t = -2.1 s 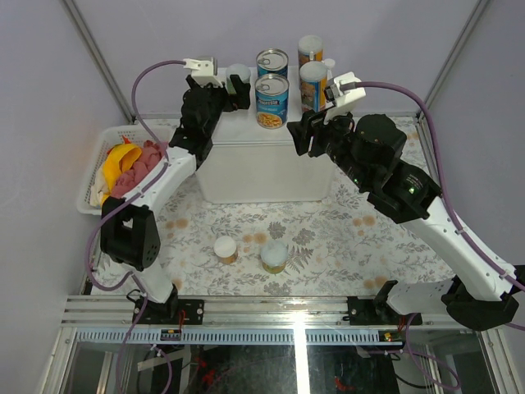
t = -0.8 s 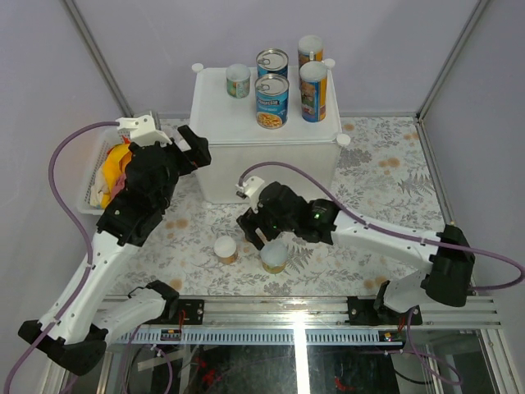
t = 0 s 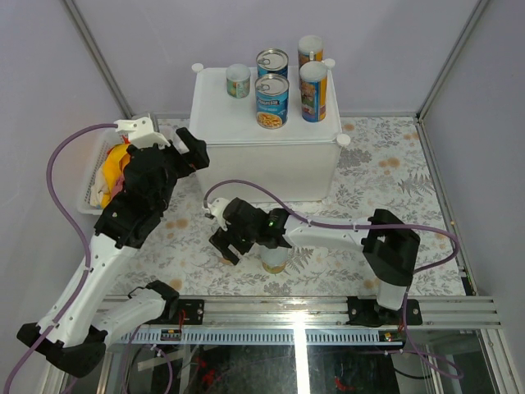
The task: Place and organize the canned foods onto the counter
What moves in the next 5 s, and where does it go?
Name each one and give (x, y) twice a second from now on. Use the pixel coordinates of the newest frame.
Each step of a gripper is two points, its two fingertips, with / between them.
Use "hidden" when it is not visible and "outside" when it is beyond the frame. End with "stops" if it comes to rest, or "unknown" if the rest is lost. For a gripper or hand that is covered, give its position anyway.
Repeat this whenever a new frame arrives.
small yellow can with white lid: (226, 250) (226, 250) (226, 250) hidden hidden (212, 167) hidden (229, 130) (232, 126) (235, 122) (235, 121)
robot's left gripper: (172, 152)/(203, 142) (170, 152)/(201, 143) (168, 153)/(200, 143) (163, 153)/(195, 143) (159, 151)/(191, 139) (159, 146)/(190, 134) (162, 143)/(193, 131) (166, 141)/(197, 129) (168, 140)/(199, 129) (172, 141)/(203, 131) (173, 141)/(204, 131)
robot's right gripper: (225, 257)/(239, 237) (223, 259)/(236, 239) (221, 256)/(233, 239) (223, 252)/(234, 235) (215, 227)/(229, 209) (207, 178)/(226, 157) (209, 144)/(230, 128) (218, 125)/(239, 112) (218, 122)/(240, 111) (220, 120)/(242, 110) (222, 118)/(246, 108)

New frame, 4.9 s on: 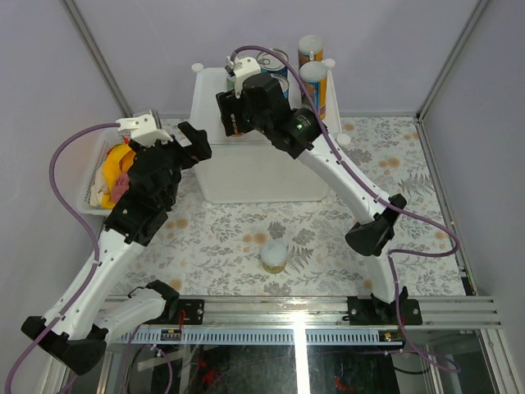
small yellow can with white lid: (235, 121) (235, 121) (235, 121) (235, 120) (235, 119) (235, 118) (235, 117) (237, 116) (236, 112) stops
robot's left gripper: (173, 141)/(204, 131) (173, 141)/(205, 131) (184, 143)/(214, 136) (192, 142)/(221, 137) (209, 137)/(238, 137) (219, 128)/(244, 128) (223, 122)/(248, 122) (226, 119)/(248, 120) (226, 114)/(247, 115) (223, 111)/(244, 111) (219, 111)/(248, 110)
robot's right gripper: (222, 119)/(245, 109) (221, 118)/(246, 108) (222, 120)/(247, 110) (225, 113)/(250, 102) (241, 107)/(268, 96) (249, 113)/(275, 101) (249, 113)/(276, 101) (251, 112)/(278, 99) (255, 115)/(282, 102) (258, 115)/(286, 102) (261, 117)/(288, 105)

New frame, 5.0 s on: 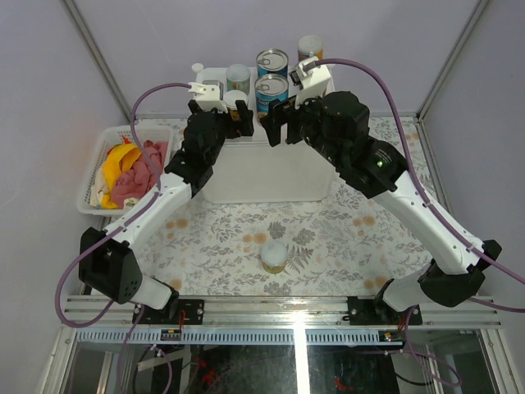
green-yellow can with translucent lid: (274, 257) (274, 257) (274, 257) (274, 257) (274, 257) (274, 257) (274, 257) (274, 252) (261, 233) (229, 190) (212, 154)
robot's left gripper: (218, 111)/(248, 110) (208, 106)/(239, 104) (201, 125)/(233, 122) (203, 146)/(234, 144) (201, 152)/(232, 150) (199, 156)/(230, 153) (195, 160)/(227, 157) (190, 164)/(221, 160) (184, 164)/(215, 158) (179, 164)/(211, 156) (167, 158)/(197, 145)
robot's right gripper: (261, 118)/(288, 105) (271, 137)/(297, 124) (280, 203)/(301, 190) (276, 249)/(296, 231) (271, 266)/(291, 247) (268, 266)/(289, 247) (265, 261)/(282, 246) (268, 260)/(284, 244) (256, 244)/(274, 226) (219, 195)/(240, 175) (206, 158)/(229, 140)

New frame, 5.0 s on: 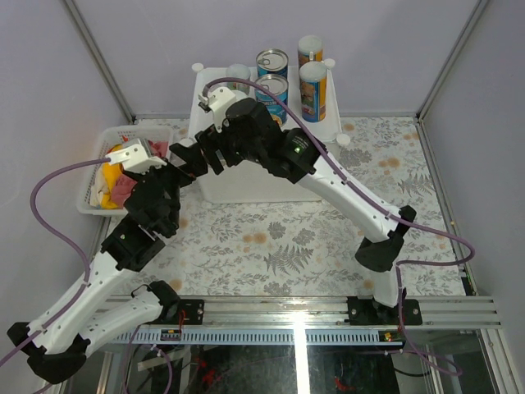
green-yellow can with translucent lid: (211, 152) (211, 139) (210, 133) (211, 131) (214, 131) (219, 128) (219, 128) (219, 131) (216, 140) (216, 151) (219, 159)
robot's left gripper: (167, 158)/(197, 144) (164, 156)/(193, 141) (177, 160)/(208, 153) (189, 152)/(222, 150) (192, 143)/(226, 142) (193, 136)/(227, 135) (193, 133)/(227, 133) (190, 130)/(224, 131) (190, 133)/(224, 137) (191, 140)/(226, 149) (201, 143)/(234, 156)
robot's right gripper: (206, 156)/(228, 138) (203, 142)/(227, 125) (202, 135)/(225, 120) (202, 134)/(226, 119) (202, 134)/(225, 119) (204, 130)/(228, 117) (204, 129)/(229, 117) (203, 132)/(227, 119) (202, 142)/(224, 128) (201, 154)/(222, 139) (206, 161)/(227, 146)

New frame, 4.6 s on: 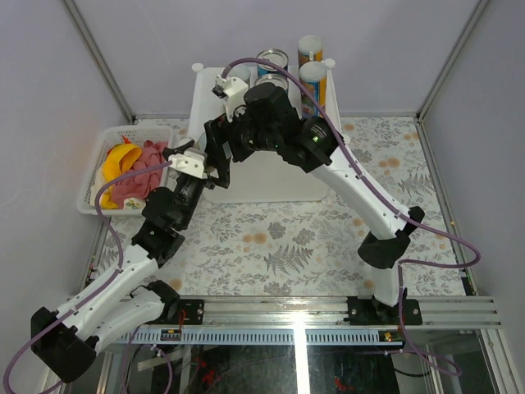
green-yellow can with translucent lid: (216, 154) (221, 162) (220, 159) (220, 160) (221, 161) (222, 159) (222, 158) (221, 156) (218, 155) (215, 148) (210, 132)
robot's left gripper: (195, 142)/(229, 152) (204, 144)/(236, 158) (210, 142)/(237, 156) (211, 142)/(242, 159) (211, 141)/(241, 158) (220, 142)/(243, 156) (220, 141)/(242, 155) (218, 140)/(242, 153) (216, 140)/(240, 152) (211, 143)/(235, 152) (200, 126)/(225, 127)
robot's right gripper: (203, 157)/(224, 142) (208, 163)/(229, 148) (209, 159)/(231, 145) (210, 160)/(232, 146) (211, 163)/(233, 149) (213, 161)/(235, 148) (213, 158)/(236, 146) (213, 156)/(236, 144) (213, 152)/(238, 140) (227, 135)/(254, 122) (248, 138)/(276, 124)

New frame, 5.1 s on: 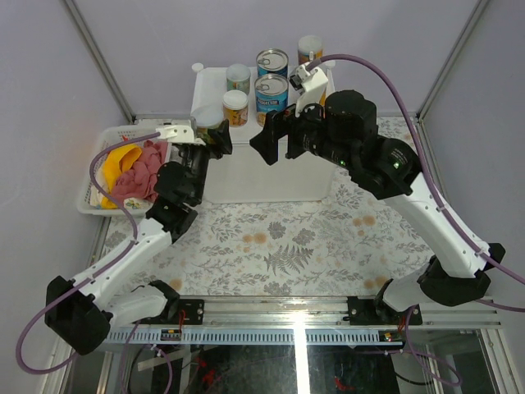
green-yellow can with translucent lid: (208, 126) (198, 116) (196, 112) (193, 104) (200, 92) (203, 86) (202, 82) (202, 83) (202, 86) (204, 89) (206, 93)
robot's left gripper: (199, 120)/(224, 119) (189, 112)/(215, 110) (182, 105)/(207, 103) (181, 99)/(204, 97) (189, 86)/(211, 85) (190, 79)/(212, 78) (187, 73)/(209, 72) (185, 76)/(210, 74) (182, 79)/(210, 75) (186, 87)/(215, 83) (185, 92)/(214, 88)
robot's right gripper: (250, 139)/(278, 124) (249, 139)/(277, 123) (251, 136)/(279, 119) (253, 135)/(282, 119) (264, 132)/(292, 117) (272, 133)/(300, 119) (274, 130)/(302, 117) (278, 128)/(305, 116) (275, 127)/(302, 115) (273, 127)/(299, 115) (272, 132)/(298, 120)

